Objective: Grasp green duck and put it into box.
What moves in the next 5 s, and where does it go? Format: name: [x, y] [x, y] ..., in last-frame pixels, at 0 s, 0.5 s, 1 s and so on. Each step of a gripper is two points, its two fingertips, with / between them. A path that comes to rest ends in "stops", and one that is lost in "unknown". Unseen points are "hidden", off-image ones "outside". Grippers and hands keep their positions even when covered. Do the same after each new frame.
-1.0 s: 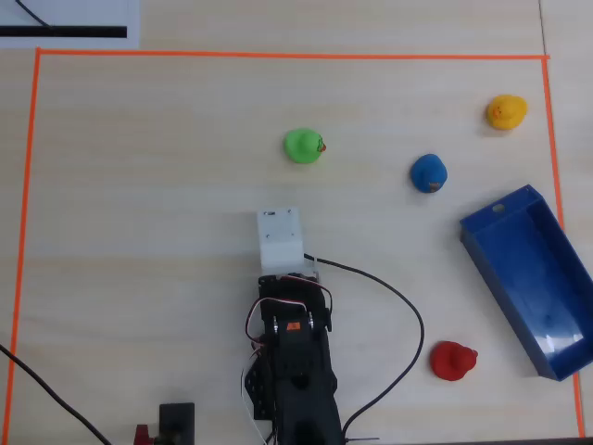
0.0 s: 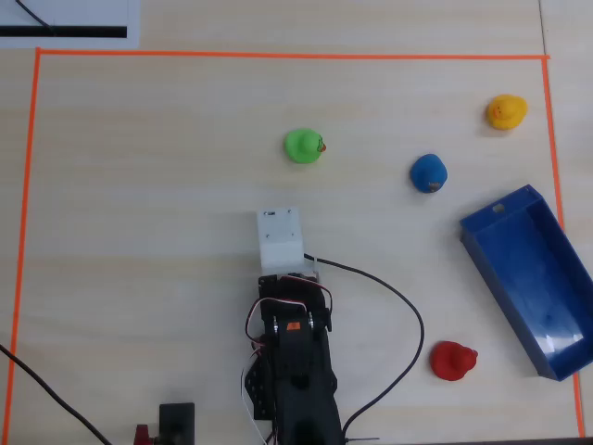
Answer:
green rubber duck: [304, 146] [304, 146] [304, 146] [304, 146] [304, 146] hidden hidden [321, 149] [357, 146] [491, 173] hidden
black robot gripper: [286, 271]/[297, 270] [286, 271]/[297, 270] [286, 271]/[298, 270] [279, 228]/[304, 232] [270, 150]/[319, 163] [272, 127]/[328, 140] [288, 136]/[332, 144] [304, 145]/[335, 148] [343, 140]/[372, 146] [482, 161]/[502, 182] [552, 251]/[562, 279]

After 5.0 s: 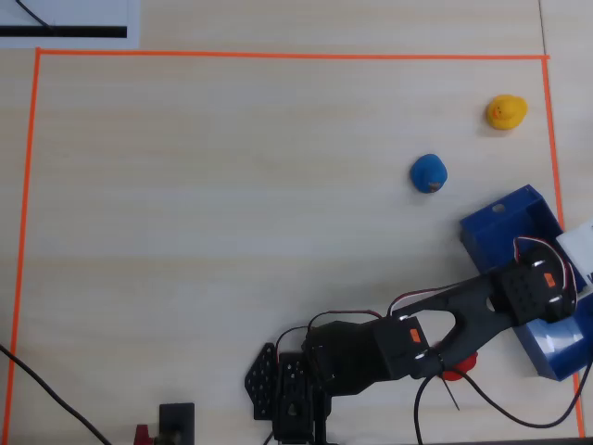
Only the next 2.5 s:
green rubber duck: hidden [547, 273] [542, 296] [551, 299] stops
black robot gripper: [552, 251]/[562, 279] [540, 233]/[558, 268] [432, 190]/[466, 221] [292, 179]/[326, 184] [288, 236]/[309, 237] [286, 270]/[298, 269]

